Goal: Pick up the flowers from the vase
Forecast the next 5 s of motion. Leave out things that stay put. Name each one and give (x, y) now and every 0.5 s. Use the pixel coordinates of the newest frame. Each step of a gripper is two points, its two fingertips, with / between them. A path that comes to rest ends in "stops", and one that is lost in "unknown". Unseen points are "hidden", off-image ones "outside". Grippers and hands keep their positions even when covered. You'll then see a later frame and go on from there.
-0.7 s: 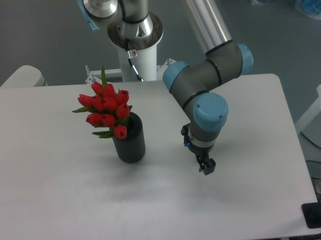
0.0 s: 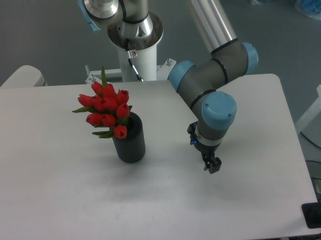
gripper: (207, 166)/(194, 143) (210, 166)/(196, 143) (207, 160)/(189, 137) (189, 137)/(171, 114) (165, 128)/(148, 105) (152, 128)/(135, 104) (143, 125)/(127, 101) (129, 126)/(114, 102) (126, 128)/(111, 103) (121, 127)/(107, 104) (114, 122)/(109, 113)

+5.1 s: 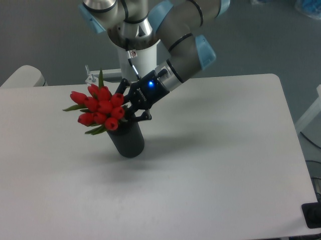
red tulip bouquet: (104, 110) (108, 110) (105, 96) (103, 85) (107, 74) (125, 65) (155, 78) (178, 120) (183, 155) (180, 172) (182, 175)
black ribbed cylindrical vase: (125, 133) (124, 127) (125, 124) (124, 120) stops
gripper: (114, 122)/(109, 113) (117, 120)/(113, 113) (116, 109)/(111, 102) (110, 96)/(104, 89) (116, 91)/(109, 84) (120, 80)/(112, 72) (154, 89)/(145, 81) (186, 129)/(177, 123) (190, 156)/(182, 151) (190, 163)/(185, 160) (199, 169)/(194, 165)

